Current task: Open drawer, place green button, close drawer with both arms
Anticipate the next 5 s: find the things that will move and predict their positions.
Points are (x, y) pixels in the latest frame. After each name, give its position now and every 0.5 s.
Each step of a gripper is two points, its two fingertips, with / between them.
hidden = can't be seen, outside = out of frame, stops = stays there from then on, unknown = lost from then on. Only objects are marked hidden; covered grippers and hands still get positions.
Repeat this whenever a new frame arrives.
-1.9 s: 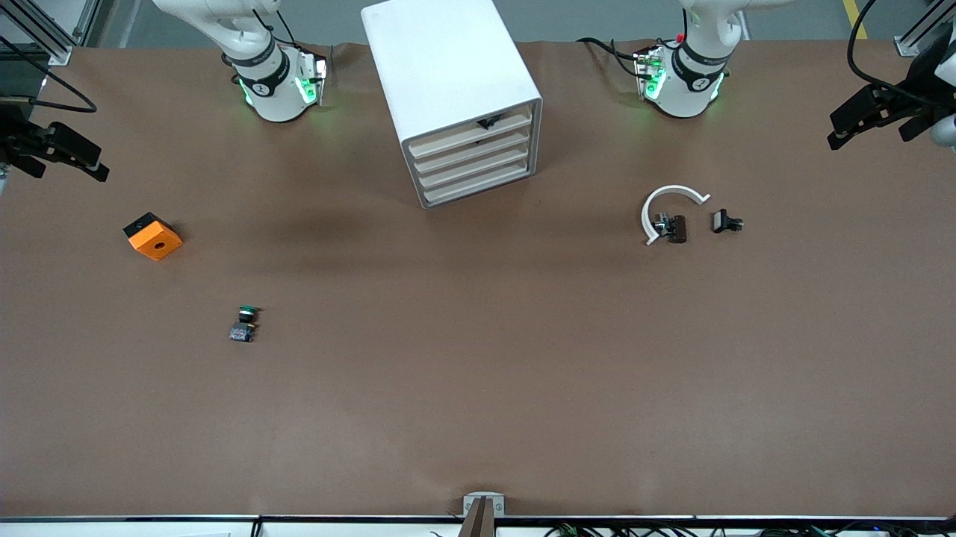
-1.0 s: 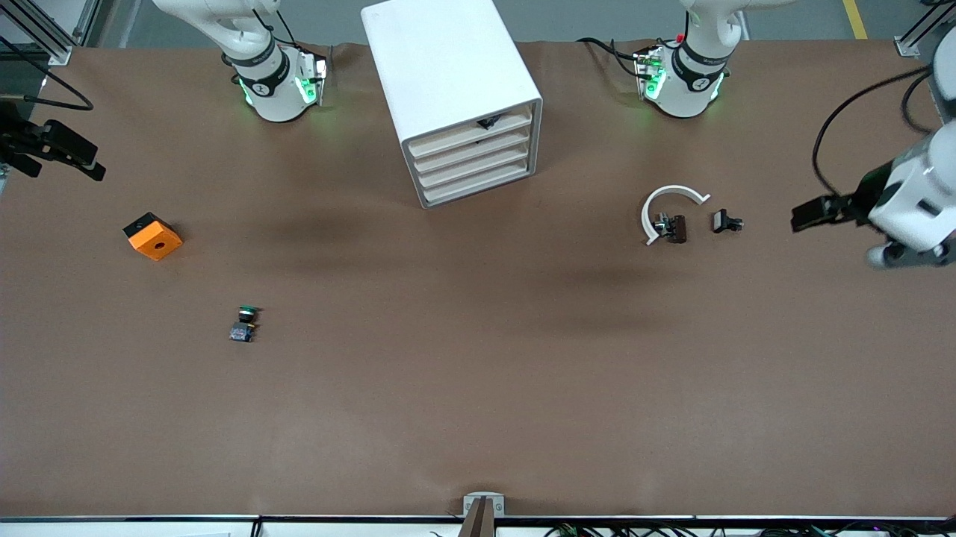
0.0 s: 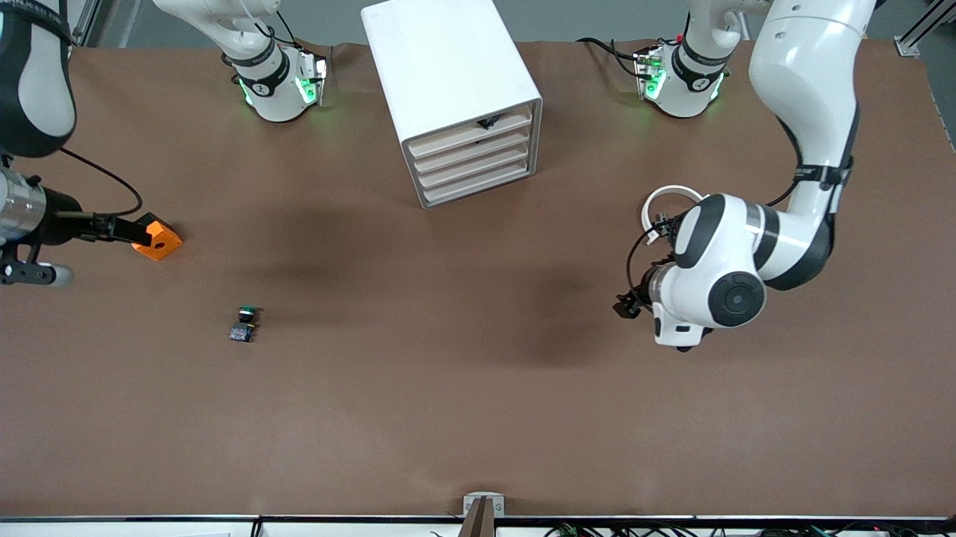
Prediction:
green push button: (243, 324) (243, 324) (243, 324) (243, 324) (243, 324) (243, 324) (246, 325) (250, 317) (291, 297) (389, 252) (461, 216)
white cabinet drawer: (463, 131) (463, 131) (463, 131) (463, 131) (463, 131) (463, 131) (465, 138) (478, 166) (487, 187) stops
robot's left gripper: (622, 297)/(653, 266) (558, 273)/(572, 233) (517, 241)/(516, 202) (499, 220)/(492, 186) (487, 197)/(480, 166) (476, 174)/(471, 157) (475, 173)/(474, 168) (492, 206)/(490, 201) (508, 238)/(504, 227) (540, 283)/(530, 251) (597, 315)/(583, 274)
robot's right gripper: (97, 236)/(148, 240) (133, 290)/(178, 295) (171, 309)/(212, 316) (203, 322)/(242, 327) (217, 329)/(254, 334) (223, 328)/(259, 334) (237, 333)/(253, 336) (228, 332)/(245, 336) (273, 304)/(289, 312) (384, 252)/(399, 263) (450, 213)/(464, 225)

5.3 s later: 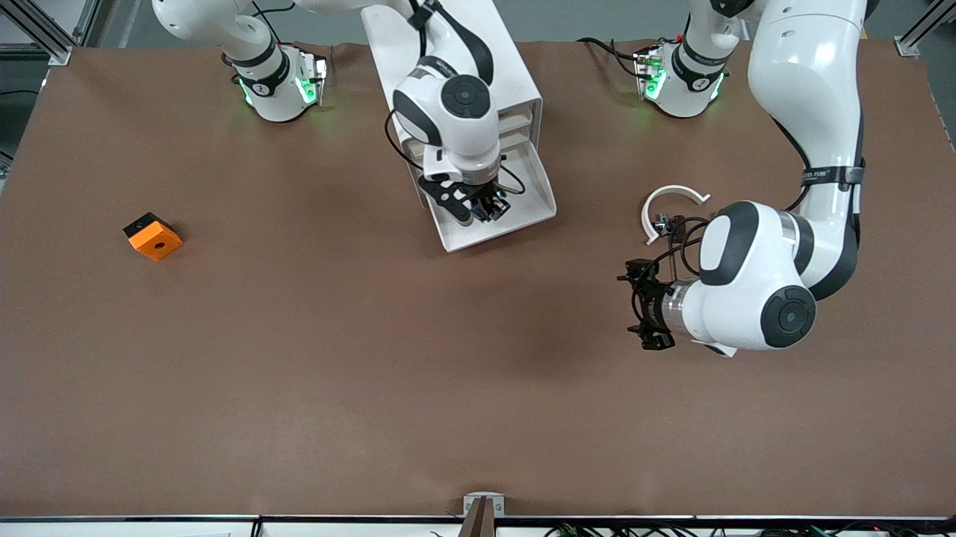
green push button: (491, 204) (508, 204) (509, 203) (509, 203) (509, 203) (509, 203) (509, 203) (509, 203) (506, 196) (497, 180) hidden
white cabinet drawer: (487, 189) (487, 189) (487, 189) (487, 189) (487, 189) (487, 189) (487, 189) (487, 189) (484, 183) (471, 152) (463, 131)
robot's left gripper: (631, 325)/(621, 279) (648, 328)/(650, 280) (657, 312)/(677, 269) (661, 300)/(689, 262) (658, 291)/(690, 260) (629, 287)/(663, 262) (593, 276)/(629, 257) (543, 260)/(576, 243) (514, 232)/(546, 215) (493, 204)/(526, 187) (480, 186)/(511, 167)
robot's right gripper: (476, 206)/(489, 217) (495, 207)/(507, 218) (498, 201)/(512, 212) (488, 198)/(518, 222) (427, 242)/(464, 265) (307, 267)/(353, 282) (154, 262)/(208, 267) (94, 243)/(148, 246) (67, 243)/(124, 248) (38, 218)/(99, 225) (15, 172)/(75, 181)

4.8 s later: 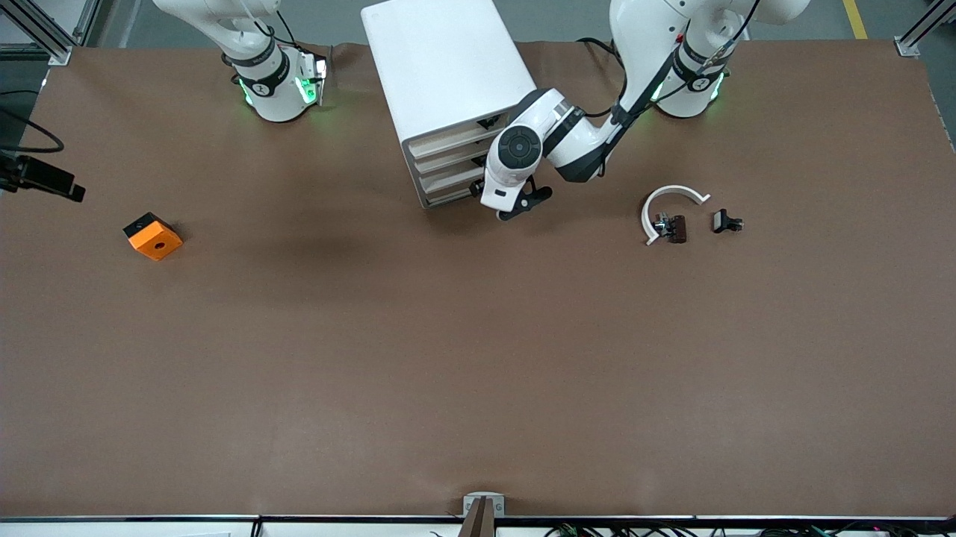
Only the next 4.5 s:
robot's left gripper: (482, 188)/(514, 170) (477, 193)/(508, 174) (541, 272)/(569, 244) (651, 291)/(679, 253) (769, 266)/(816, 235) (835, 216)/(899, 195) (835, 159)/(899, 147) (822, 150)/(888, 143) (823, 152)/(889, 146) (811, 156)/(874, 153)
robot's right gripper: (20, 187)/(81, 196) (23, 171)/(83, 180) (33, 166)/(92, 174) (30, 163)/(89, 171) stops

